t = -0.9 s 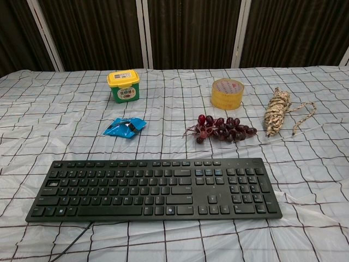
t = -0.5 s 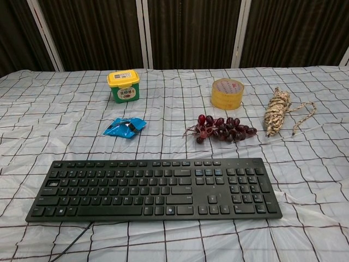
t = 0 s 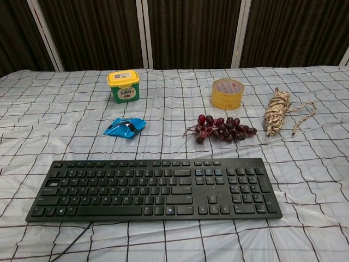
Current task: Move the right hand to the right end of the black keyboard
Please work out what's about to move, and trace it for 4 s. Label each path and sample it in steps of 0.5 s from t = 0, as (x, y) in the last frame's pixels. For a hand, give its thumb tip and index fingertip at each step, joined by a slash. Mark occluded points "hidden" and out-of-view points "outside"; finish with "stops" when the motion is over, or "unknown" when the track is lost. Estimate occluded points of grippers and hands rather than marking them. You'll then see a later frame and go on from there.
right robot hand: outside outside outside (334, 209)/(286, 157) (311, 218)/(270, 172) (302, 223)/(264, 182) (300, 230)/(263, 188) (301, 208)/(266, 169) (302, 195)/(268, 157)

